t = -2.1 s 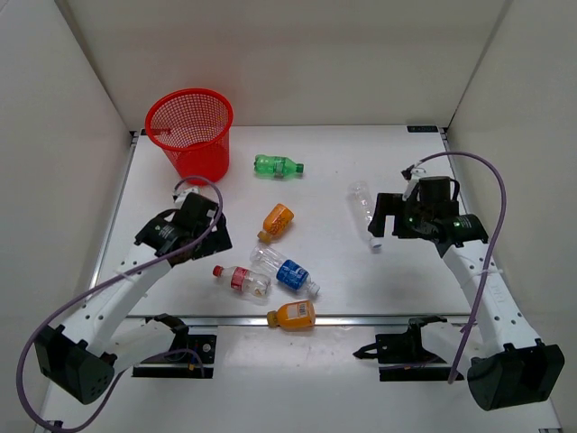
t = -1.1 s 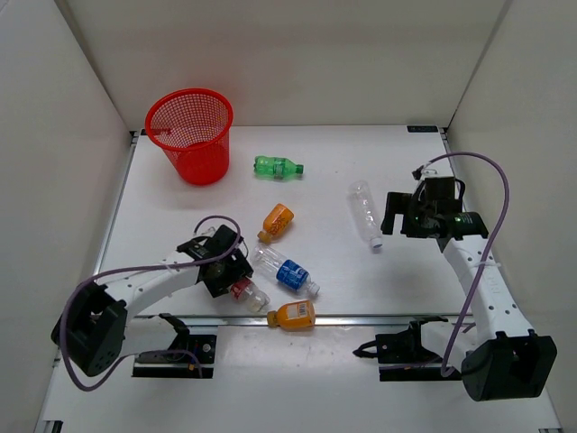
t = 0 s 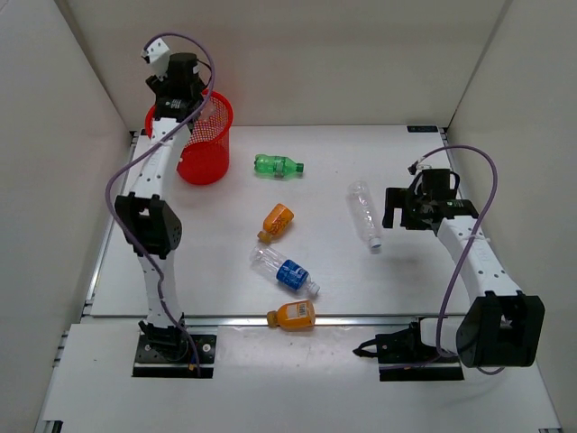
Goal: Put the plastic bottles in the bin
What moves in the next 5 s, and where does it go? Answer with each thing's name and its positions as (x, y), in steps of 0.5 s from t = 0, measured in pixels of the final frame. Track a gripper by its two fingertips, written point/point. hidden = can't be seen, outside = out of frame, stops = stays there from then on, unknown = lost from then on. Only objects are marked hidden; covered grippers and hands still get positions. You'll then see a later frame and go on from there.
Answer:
clear unlabeled bottle: (365, 214) (365, 214) (365, 213) (345, 199) (307, 204) (296, 208) (273, 190) (215, 115) hidden (207, 141) (207, 141)
robot's left gripper: (170, 94)/(188, 81) (166, 95)/(194, 81) (245, 183)/(274, 178) (262, 188)/(286, 184) (286, 185)/(308, 184) (287, 188)/(308, 186) (271, 172)/(287, 170) (180, 97)/(197, 84) (156, 106)/(176, 82) (178, 113)/(208, 99) (187, 215)/(216, 205)
robot's right gripper: (385, 222)/(418, 224) (372, 224)/(403, 220) (357, 230)/(381, 226) (339, 221)/(352, 217) (304, 228)/(310, 223) (297, 230)/(299, 224) (300, 219)/(307, 211) (322, 209)/(343, 204) (321, 216)/(344, 212) (290, 222)/(316, 214) (274, 213)/(304, 212)

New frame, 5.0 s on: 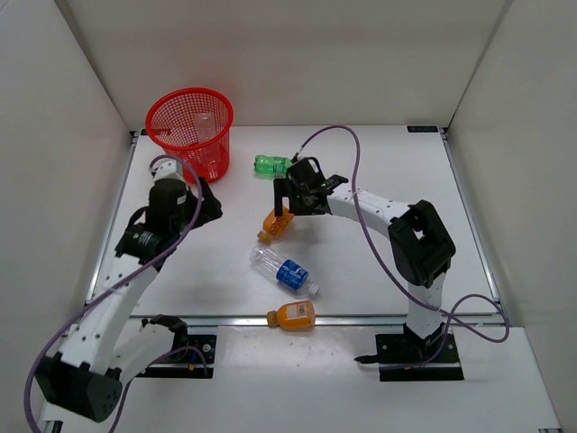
orange bottle with patterned label: (276, 222) (273, 225) (269, 218) (263, 204) (260, 210) (251, 221) (238, 201) (203, 98) (189, 135) (199, 165) hidden
robot's left gripper: (190, 213)/(219, 203) (182, 232)/(212, 222) (211, 234)/(240, 232) (240, 229)/(264, 232) (242, 223)/(266, 228) (249, 226)/(266, 231) (240, 217)/(259, 220) (196, 107)/(219, 103) (176, 124)/(201, 113) (194, 136)/(224, 129) (205, 225)/(233, 219)
robot's right gripper: (276, 213)/(306, 212) (264, 221)/(291, 223) (261, 205)/(279, 208) (247, 195)/(261, 200) (244, 205)/(257, 208) (237, 210)/(247, 211) (259, 182)/(275, 186) (311, 206)/(334, 204) (315, 241)/(339, 232) (287, 271)/(301, 247) (295, 289)/(305, 264)

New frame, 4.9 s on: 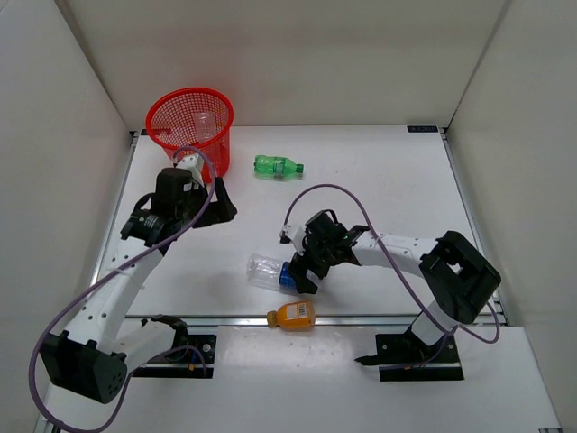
clear bottle with blue label: (283, 274) (273, 236) (266, 210) (260, 206) (237, 171) (192, 107) hidden (179, 131) stops
orange bottle with barcode label: (292, 315) (292, 315) (292, 315) (292, 315) (292, 315) (292, 315) (292, 315) (292, 315) (292, 316) (291, 315) (281, 276)
robot's left gripper: (205, 214)/(234, 209) (216, 230)/(242, 223) (233, 216)/(256, 203) (237, 198)/(256, 186) (221, 175)/(237, 165) (154, 101)/(171, 85) (142, 108)/(163, 86) (189, 138)/(219, 127) (189, 232)/(218, 224) (190, 251)/(219, 242) (222, 246)/(245, 238)
robot's right gripper: (297, 291)/(309, 265) (288, 271)/(296, 256) (273, 223)/(285, 213) (262, 227)/(272, 219) (266, 219)/(282, 206) (304, 205)/(329, 196) (301, 253)/(318, 232) (290, 309)/(288, 276) (302, 332)/(302, 300) (293, 327)/(293, 304) (281, 289)/(287, 270)

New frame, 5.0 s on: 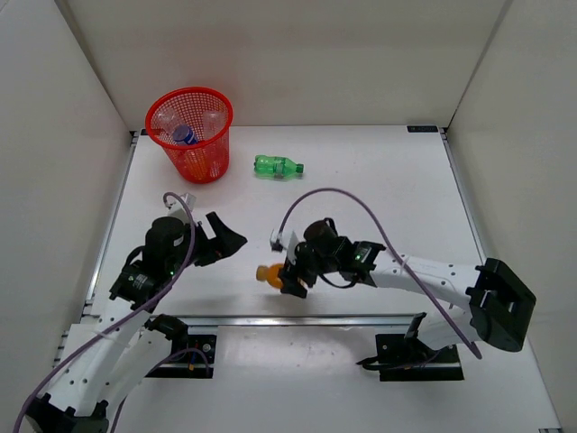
orange bottle with barcode label: (281, 276) (263, 227) (257, 221) (248, 198) (220, 127) (201, 116) (198, 132) stops
green bottle: (278, 167) (278, 167) (278, 167) (278, 167) (278, 167) (278, 167) (278, 167) (278, 167) (278, 167) (272, 165) (266, 164)
robot's left gripper: (222, 246)/(245, 238) (241, 223)/(260, 212) (251, 204)/(261, 199) (237, 185)/(248, 179) (196, 97)/(209, 87) (174, 100)/(185, 90) (168, 104)/(189, 85) (175, 105)/(202, 89) (146, 98)/(175, 78) (147, 106)/(175, 86) (158, 117)/(184, 98)
robot's right gripper: (281, 289)/(287, 269) (259, 241)/(269, 226) (252, 234)/(262, 222) (261, 211)/(276, 195) (293, 171)/(312, 152) (296, 165)/(310, 147) (283, 173)/(295, 155) (281, 172)/(290, 159) (278, 165)/(290, 153) (278, 170)/(288, 165) (272, 175)/(279, 170)

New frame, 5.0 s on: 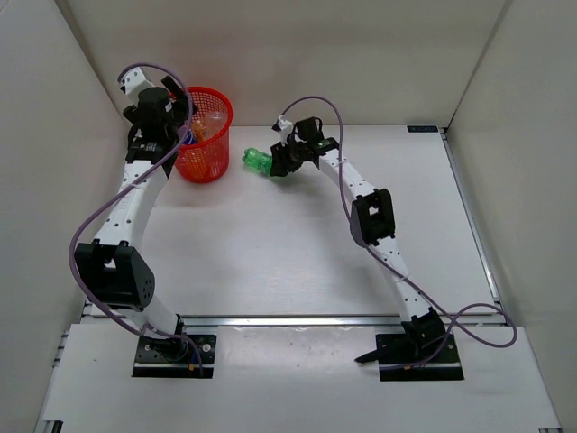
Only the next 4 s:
green bottle: (265, 164) (276, 135) (280, 179) (282, 208) (275, 200) (247, 166) (199, 96) (198, 123) (197, 124)
robot's left gripper: (159, 117)/(185, 98) (206, 131)/(232, 117) (249, 174)/(274, 166) (251, 208)/(270, 195) (262, 203)/(277, 187) (249, 192)/(261, 180) (171, 90)/(189, 74) (171, 119)/(195, 103) (180, 200)/(209, 188)
robot's right gripper: (272, 174)/(279, 169) (284, 148)/(291, 142) (293, 199)/(302, 190) (286, 216)/(297, 208) (277, 214)/(288, 205) (263, 225)/(287, 203) (335, 205)/(366, 198) (375, 207)/(409, 209) (403, 229)/(437, 239)

